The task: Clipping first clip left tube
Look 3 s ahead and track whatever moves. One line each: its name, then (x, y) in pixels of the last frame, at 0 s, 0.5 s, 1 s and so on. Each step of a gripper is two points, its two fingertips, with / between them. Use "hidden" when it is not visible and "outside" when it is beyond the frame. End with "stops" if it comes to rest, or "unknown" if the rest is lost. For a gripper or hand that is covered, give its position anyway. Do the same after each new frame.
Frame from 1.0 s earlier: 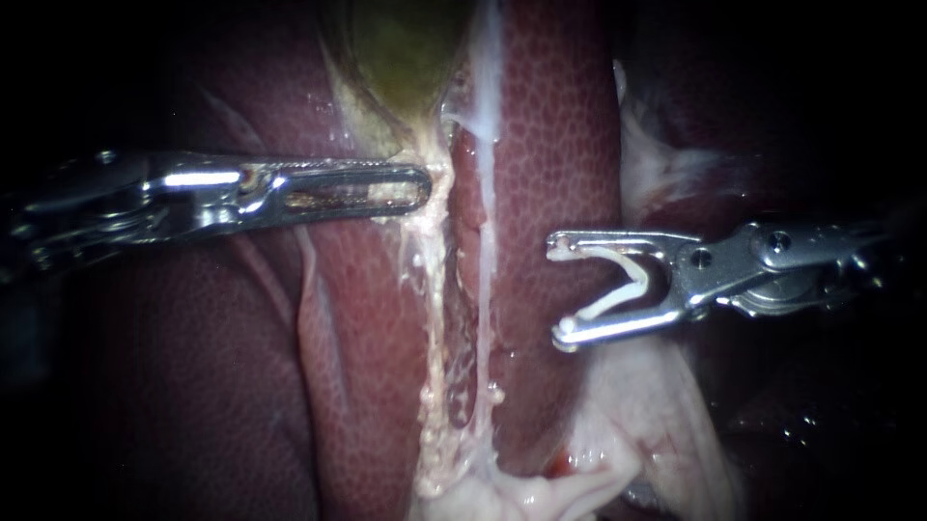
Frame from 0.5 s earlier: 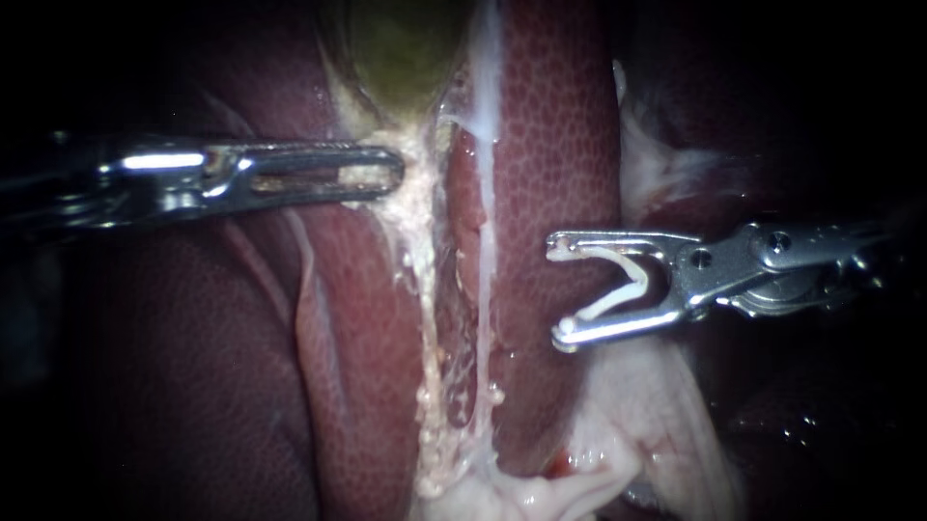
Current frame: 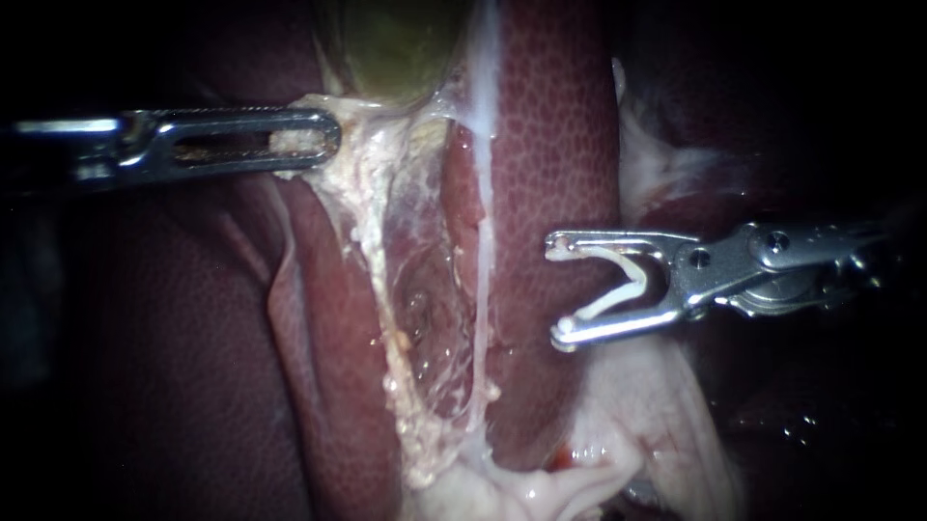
white surgical clip: (604, 282) (553, 304) (469, 346) (427, 372) (411, 388) (394, 385) (377, 381)
right gripper: (547, 240)/(555, 342) (498, 258)/(505, 356) (424, 304)/(422, 394) (383, 332)/(382, 420) (364, 349)/(371, 439) (346, 363)/(352, 421) (329, 376)/(334, 403)

